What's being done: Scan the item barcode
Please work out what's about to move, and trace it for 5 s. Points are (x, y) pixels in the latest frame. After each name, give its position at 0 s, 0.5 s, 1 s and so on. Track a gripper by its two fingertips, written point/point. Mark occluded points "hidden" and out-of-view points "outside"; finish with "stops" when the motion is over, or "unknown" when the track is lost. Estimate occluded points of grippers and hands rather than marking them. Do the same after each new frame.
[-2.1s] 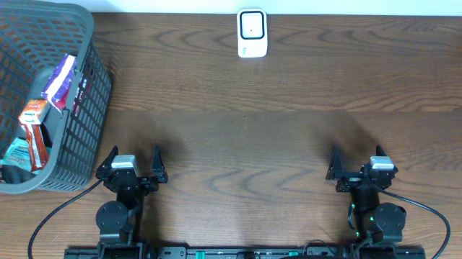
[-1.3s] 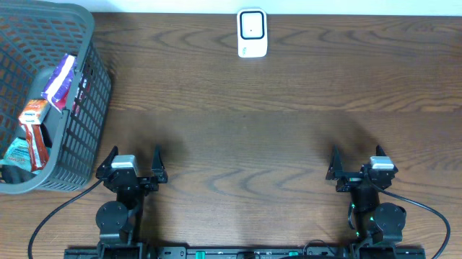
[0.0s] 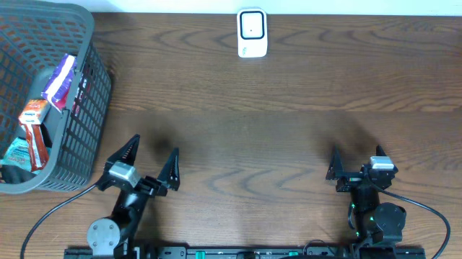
purple and red soft pack: (64, 83) (64, 83) (64, 83) (64, 83) (64, 83) (64, 83) (64, 83) (64, 83) (64, 85) (59, 82) (58, 70)
left gripper: (138, 134)/(177, 147) (140, 118)/(180, 132) (127, 90)/(168, 98) (84, 71)/(126, 71) (33, 59)/(74, 53) (25, 50)/(59, 45) (25, 49)/(53, 55) (18, 65)/(43, 76) (40, 75)/(59, 85) (47, 77)/(62, 88) (42, 69)/(56, 81)

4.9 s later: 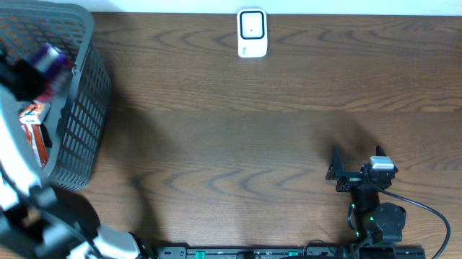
purple and red soft pack: (49, 73) (94, 59) (139, 45) (195, 67) (221, 91) (216, 102) (206, 105) (196, 109) stops
left gripper: (35, 70)/(49, 82) (71, 65)/(86, 77) (108, 60)/(123, 72) (174, 67)/(180, 84) (210, 80)/(211, 100) (170, 77)/(176, 94) (94, 62)/(112, 72) (18, 47)/(48, 50) (11, 56)/(39, 63) (4, 66)/(30, 75) (11, 69)/(38, 79)

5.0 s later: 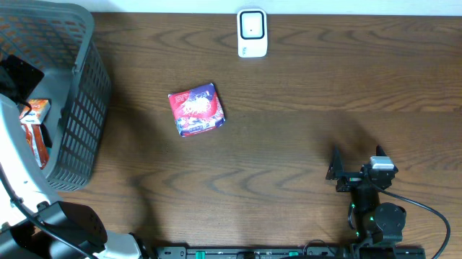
red snack bar: (35, 144) (35, 144) (35, 144) (35, 144) hidden hidden hidden (28, 86) (58, 40) (161, 50) (232, 88)
small orange packet: (34, 112) (34, 112) (34, 112) hidden (34, 112) (35, 111) (39, 104) (43, 82) hidden (53, 82) (53, 82)
left gripper: (11, 69)/(38, 79) (11, 69)/(38, 79) (13, 74)/(39, 85) (27, 96)/(51, 104) (27, 126)/(49, 125) (29, 137)/(46, 132) (33, 130)/(42, 126) (29, 96)/(38, 90) (62, 63)/(72, 58) (157, 75)/(167, 73) (227, 98)/(236, 98)

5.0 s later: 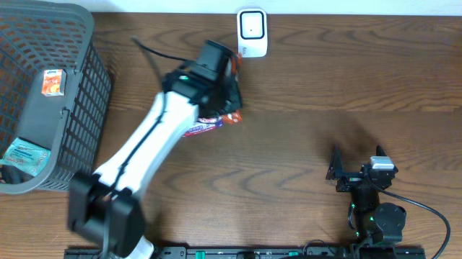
red snack bar: (232, 88) (242, 120) stops
left gripper: (227, 98)/(236, 98) (235, 115)/(251, 116) (137, 89)/(156, 92) (27, 66)/(48, 72) (27, 85)/(48, 95) (25, 81)/(43, 91) (42, 69)/(61, 79) (45, 76)/(65, 80) (46, 79)/(65, 82) (45, 77)/(63, 81) (34, 64)/(54, 66)

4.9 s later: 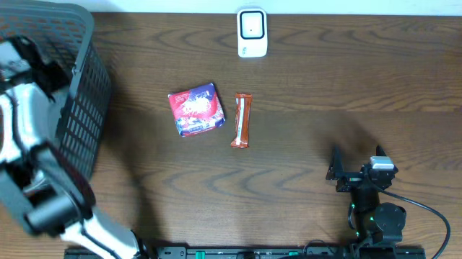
small orange packet: hidden (14, 23) (109, 62) (204, 101) (263, 126) (266, 129) stops
left gripper: (42, 70)/(61, 75) (4, 36)/(29, 32) (100, 69)/(122, 65) (195, 102)/(215, 99) (239, 106)/(259, 105) (208, 66)/(228, 68) (65, 75)/(89, 83) (30, 80)/(53, 90) (23, 86)/(44, 95) (27, 95)/(47, 103) (28, 121)/(49, 127)

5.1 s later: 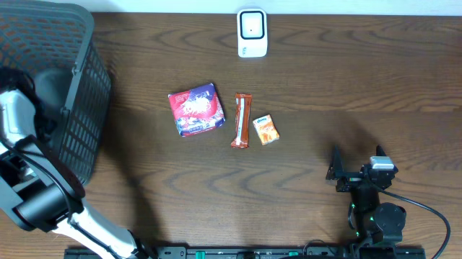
teal wipes packet: hidden hidden hidden (7, 78) (144, 66) (232, 93) (234, 124) stops
left gripper: (27, 127)/(49, 132) (25, 153)/(42, 142) (22, 139)/(35, 130) (12, 99)/(27, 94) (138, 80)/(152, 82) (223, 103)/(238, 106) (226, 119)/(247, 124) (176, 107)/(188, 124) (164, 117)/(173, 136) stops

